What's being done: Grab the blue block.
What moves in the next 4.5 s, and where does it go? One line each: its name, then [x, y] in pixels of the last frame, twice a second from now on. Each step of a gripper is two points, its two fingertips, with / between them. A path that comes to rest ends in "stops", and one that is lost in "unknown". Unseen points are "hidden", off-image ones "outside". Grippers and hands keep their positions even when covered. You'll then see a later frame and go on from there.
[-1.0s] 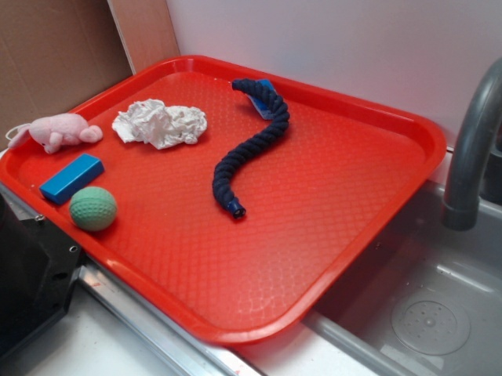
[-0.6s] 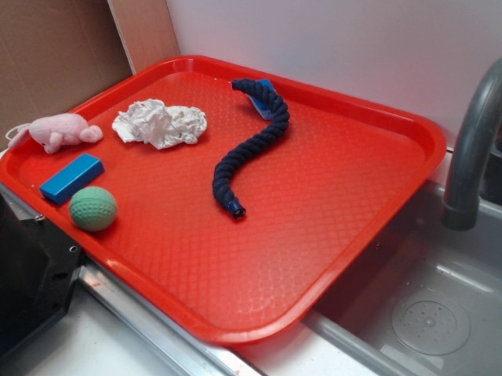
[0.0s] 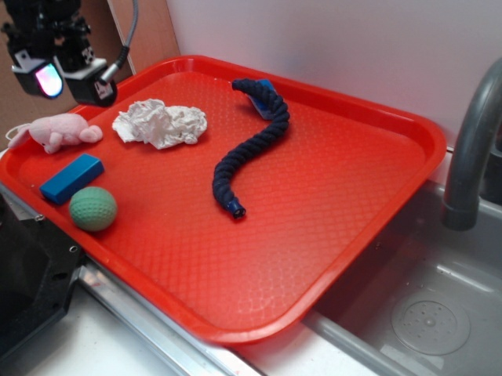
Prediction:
blue block: [72, 179] [72, 179] [71, 174] [74, 178] [74, 179] [74, 179] [74, 179] [74, 172] [63, 128] [58, 53]
green dimpled ball: [93, 208] [93, 208] [93, 208] [93, 208] [93, 208] [93, 208] [93, 208] [99, 205] [111, 199] [119, 186]
robot's right gripper: [60, 94]/[103, 100] [40, 138]/[81, 147] [63, 163]/[101, 178] [72, 162]/[93, 172] [69, 89]/[83, 96] [61, 112]/[95, 130] [77, 156]/[112, 178] [89, 172]/[110, 186] [83, 112]/[103, 124] [107, 47]/[135, 56]

